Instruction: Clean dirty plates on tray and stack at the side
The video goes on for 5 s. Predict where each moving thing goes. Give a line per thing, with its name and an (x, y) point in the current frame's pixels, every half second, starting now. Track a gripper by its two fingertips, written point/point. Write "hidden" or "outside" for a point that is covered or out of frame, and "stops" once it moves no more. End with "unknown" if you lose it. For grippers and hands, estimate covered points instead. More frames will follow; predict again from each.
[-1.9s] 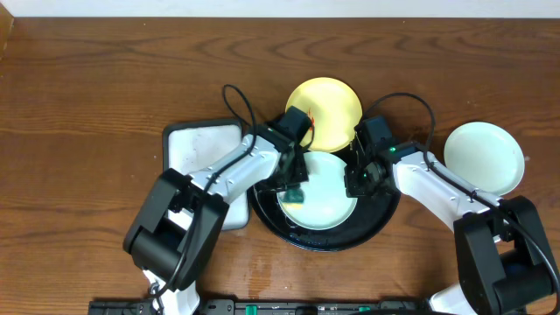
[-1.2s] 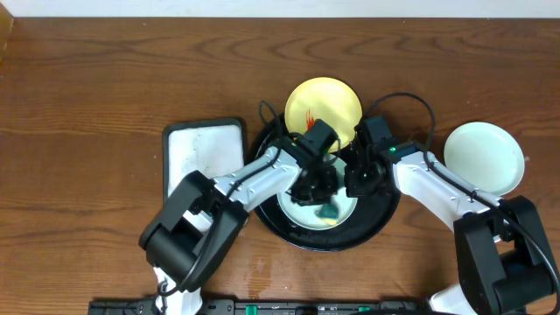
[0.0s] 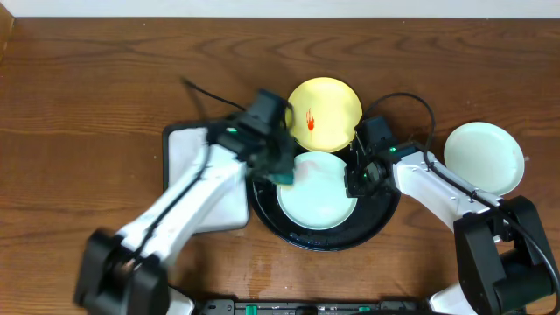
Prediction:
green and yellow sponge: (283, 166) (304, 184) (324, 202) (244, 175) (195, 181) (188, 186) (186, 183) stops
pale green plate: (318, 191) (318, 191) (318, 191) (319, 188) (321, 183) (282, 156) (233, 146) (216, 145) (212, 137) stops
robot's left gripper: (282, 162)/(285, 161) (316, 181)/(319, 181) (323, 201)/(326, 200) (232, 163)/(235, 162) (180, 177)/(206, 165) (167, 162)/(201, 145) (141, 190)/(179, 175) (138, 196)/(177, 182) stops
robot's right gripper: (354, 188)/(354, 188) (354, 188)/(354, 188) (354, 188)/(354, 188) (355, 187)/(355, 187) (359, 174)/(359, 174) (335, 134)/(335, 134) (261, 126)/(261, 126) (239, 123)/(239, 123) (240, 117)/(240, 117) stops

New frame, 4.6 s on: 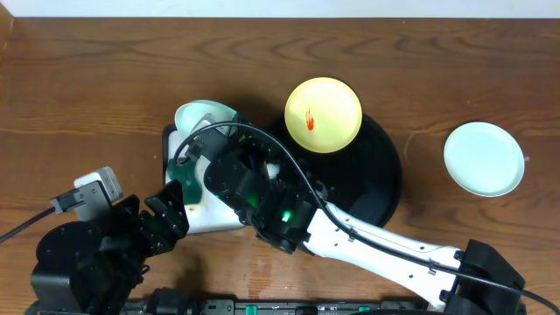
pale green plate: (212, 136) (212, 135) (206, 133) (206, 134) (250, 157) (374, 108) (455, 140) (485, 156) stops
yellow plate: (323, 115) (323, 115) (323, 115) (323, 115) (323, 115) (323, 115) (323, 115) (323, 115) (327, 122) (334, 135) (342, 148)
robot's right gripper: (240, 116)/(240, 116) (240, 116)/(240, 116) (232, 115)/(232, 115) (231, 116)/(231, 116) (277, 131)/(277, 131) (421, 112)/(421, 112) (530, 160)/(530, 160) (500, 149)/(514, 166) (369, 104)/(388, 102) (358, 111)/(359, 111) (380, 135)/(380, 135)

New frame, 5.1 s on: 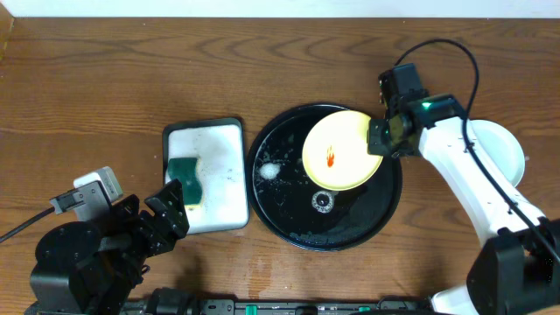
green and yellow sponge: (185, 182) (185, 182) (185, 182) (185, 183) (186, 184) (187, 185) (188, 186) (200, 180) (207, 185) stops
yellow plate: (343, 151) (334, 171) stops
robot's left gripper: (138, 196)/(177, 182) (138, 196)/(177, 182) (138, 196)/(177, 182) (147, 206)/(185, 192) (158, 203)/(194, 186) (173, 188)/(195, 181) (175, 183)/(193, 177) (196, 176)/(208, 173) (204, 178)/(207, 177) (198, 175)/(220, 170) (208, 187)/(210, 187)
robot's right gripper: (382, 144)/(382, 144) (367, 178)/(373, 179) (362, 176)/(373, 174) (370, 178)/(370, 178) stops

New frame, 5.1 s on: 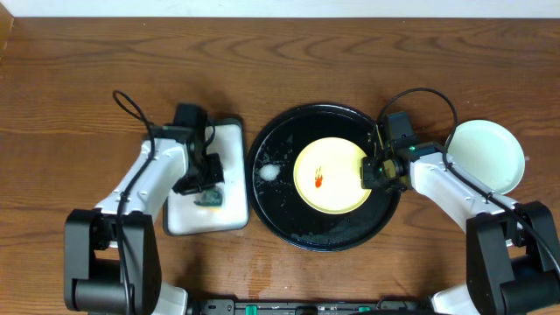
green and yellow sponge: (209, 188) (260, 168) (300, 173) (318, 189) (312, 181) (333, 188) (328, 190) (304, 183) (268, 177) (215, 172) (198, 188)
robot's left gripper: (207, 186)/(209, 185) (251, 152)/(254, 152) (314, 166)/(316, 166) (313, 190)/(315, 190) (300, 176)/(302, 175) (343, 186)/(345, 186) (313, 187)/(315, 187) (290, 176)/(292, 176) (273, 167)/(275, 167) (201, 156)/(204, 156) (187, 176)/(206, 167)

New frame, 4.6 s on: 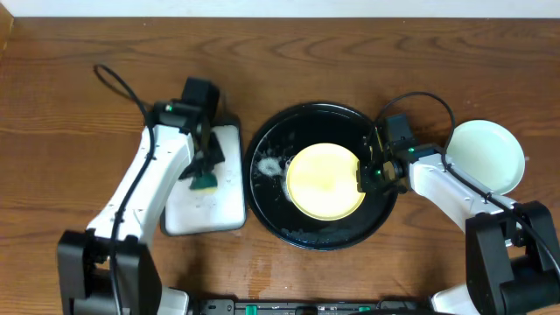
green and yellow sponge: (205, 171) (197, 192) stops
yellow plate: (326, 182) (326, 182) (289, 149) (236, 141) (207, 133) (206, 128) (204, 126) (205, 124) (205, 124) stops
robot's left gripper: (196, 166)/(198, 165) (184, 169)/(208, 158) (163, 178)/(199, 161) stops
robot's right gripper: (364, 182)/(364, 182) (364, 181)/(364, 181) (333, 133)/(333, 133) (256, 124)/(256, 124) (242, 109)/(242, 109) (235, 106)/(235, 106) (233, 99)/(233, 99) stops

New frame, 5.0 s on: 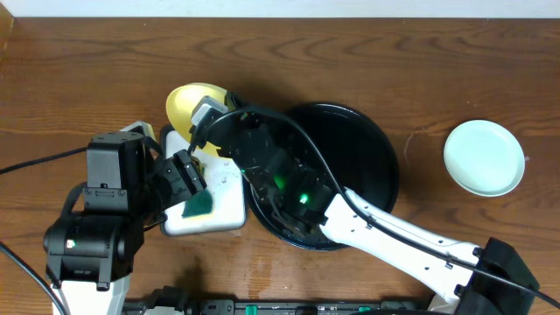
yellow plate: (205, 120) (287, 114) (395, 123) (493, 143) (486, 157) stops
robot's right gripper: (231, 96)/(231, 96) (312, 109)/(312, 109) (478, 124)/(478, 124) (531, 169)/(531, 169) (502, 116)/(517, 132) (415, 177)/(461, 158) (421, 223)/(479, 197) (390, 209)/(438, 185) (387, 189)/(434, 173) stops

